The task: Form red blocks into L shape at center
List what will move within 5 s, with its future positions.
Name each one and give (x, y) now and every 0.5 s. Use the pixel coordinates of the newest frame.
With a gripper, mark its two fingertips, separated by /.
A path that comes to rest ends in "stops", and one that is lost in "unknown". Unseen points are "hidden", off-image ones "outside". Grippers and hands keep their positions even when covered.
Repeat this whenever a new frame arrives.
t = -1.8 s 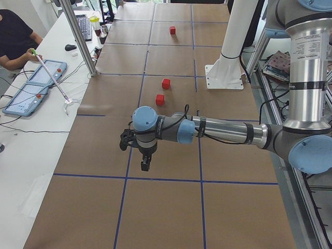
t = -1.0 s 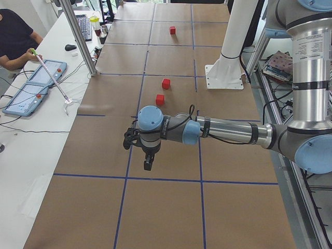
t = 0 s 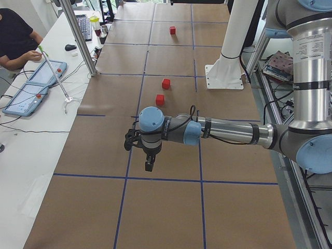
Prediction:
red block: (173, 31) (173, 31) (173, 31) (173, 31) (173, 31) (172, 33) (172, 41) (171, 49) (170, 57) (170, 65) (169, 71)
robot's right gripper: (172, 8)/(171, 3) (171, 15)/(170, 11) (173, 24)/(172, 20) (174, 29)/(172, 24) (174, 32)/(171, 28) (173, 35)/(171, 32) (171, 35)/(169, 32) (170, 49)/(170, 46) (167, 67)/(168, 63) (167, 74)/(168, 70) (167, 75)/(168, 71)

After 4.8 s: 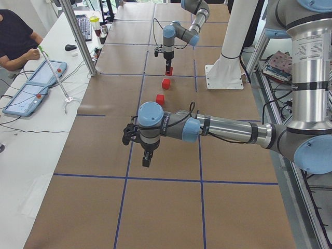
robot's left gripper: (148, 164)/(152, 147) (148, 164)/(152, 146) (148, 164)/(152, 146) (148, 163)/(153, 145) (148, 160)/(153, 143) (149, 133)/(156, 119) (153, 100)/(159, 88) (162, 87)/(167, 77) (166, 86)/(168, 78) stops
robot's right gripper: (167, 75)/(168, 71) (168, 75)/(168, 71) (169, 76)/(169, 72) (170, 77)/(170, 72) (168, 72)/(169, 66) (170, 56)/(170, 51) (173, 49)/(174, 45) (176, 46)/(177, 41) (177, 44)/(178, 39) stops

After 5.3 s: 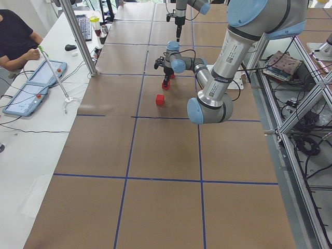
red block: (166, 84) (161, 80) (159, 76) (161, 74) (163, 74) (164, 74) (164, 74) (164, 74) (164, 74) (164, 74) hidden
robot's left gripper: (165, 88)/(168, 81) (162, 84)/(164, 79) (158, 78)/(159, 74) (162, 76)/(163, 72) (164, 76)/(164, 72) (164, 76)/(165, 72) (165, 76)/(165, 72) (165, 76)/(165, 71) (165, 75)/(166, 68) (159, 74)/(161, 65) (153, 89)/(156, 80)

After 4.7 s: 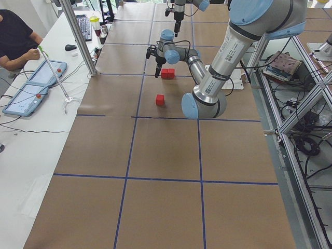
red block: (160, 100) (160, 100) (160, 100) (160, 100) (160, 98) (160, 92) (160, 86) (160, 82) (161, 79) stops
robot's left gripper: (156, 78)/(158, 70) (153, 93)/(156, 84) (154, 98)/(157, 89) (156, 102)/(158, 93) (158, 104)/(160, 95) (159, 104)/(161, 96) (160, 95)/(161, 89) (162, 83)/(159, 79) (165, 81)/(158, 79) (166, 79)/(159, 78) (167, 79)/(160, 78)

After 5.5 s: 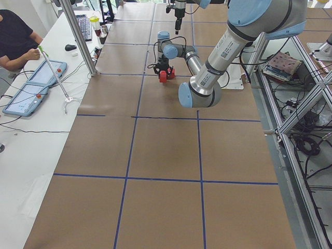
robot's left gripper: (167, 79)/(160, 79) (167, 79)/(160, 79) (167, 79)/(160, 79) (168, 79)/(161, 79) (168, 79)/(161, 78) (168, 79)/(161, 78) (168, 78)/(161, 78) (169, 78)/(161, 78) (170, 77)/(159, 76) (169, 72)/(157, 71) (170, 72)/(158, 68)
robot's right gripper: (177, 36)/(179, 32) (177, 36)/(179, 32) (177, 36)/(179, 32) (177, 36)/(179, 32) (177, 36)/(179, 32) (177, 36)/(179, 32) (177, 36)/(179, 32) (177, 36)/(179, 32) (177, 36)/(179, 32) (177, 36)/(179, 32) (174, 30)/(176, 26)

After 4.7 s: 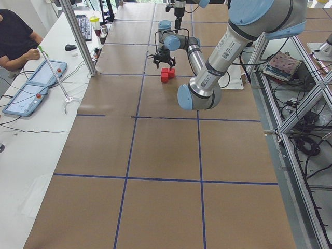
robot's left gripper: (170, 71)/(159, 69) (167, 73)/(156, 69) (158, 87)/(150, 79) (146, 108)/(143, 96) (131, 134)/(134, 120) (130, 160)/(135, 143) (141, 157)/(146, 139) (144, 164)/(148, 146) (154, 172)/(157, 153) (159, 174)/(161, 155) (159, 173)/(161, 154)
robot's right gripper: (176, 35)/(178, 31) (172, 26)/(175, 22) (170, 16)/(171, 13) (168, 7)/(169, 4) outside (171, 1)/outside (170, 3)/outside (170, 3)/outside (170, 3)/outside (170, 4)/(171, 0) (171, 6)/(171, 2)

